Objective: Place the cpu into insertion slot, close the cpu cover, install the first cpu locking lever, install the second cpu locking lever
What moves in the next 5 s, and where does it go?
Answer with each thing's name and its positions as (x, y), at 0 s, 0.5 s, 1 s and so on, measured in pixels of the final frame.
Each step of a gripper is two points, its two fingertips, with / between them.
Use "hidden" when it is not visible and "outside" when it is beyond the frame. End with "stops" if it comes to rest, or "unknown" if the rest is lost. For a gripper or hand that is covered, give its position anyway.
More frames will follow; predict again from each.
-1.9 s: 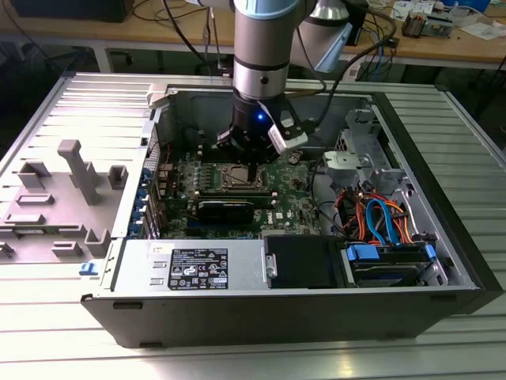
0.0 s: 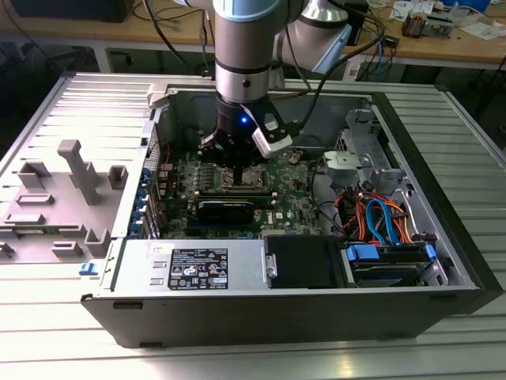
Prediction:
gripper: (238, 180)/(238, 180) (236, 180)/(236, 180) (233, 178)/(233, 178) (233, 180)/(232, 180) (232, 182)/(232, 182) (230, 184)/(229, 184) (227, 185)/(227, 185) (227, 185)/(226, 185) (225, 186)/(224, 186) stops

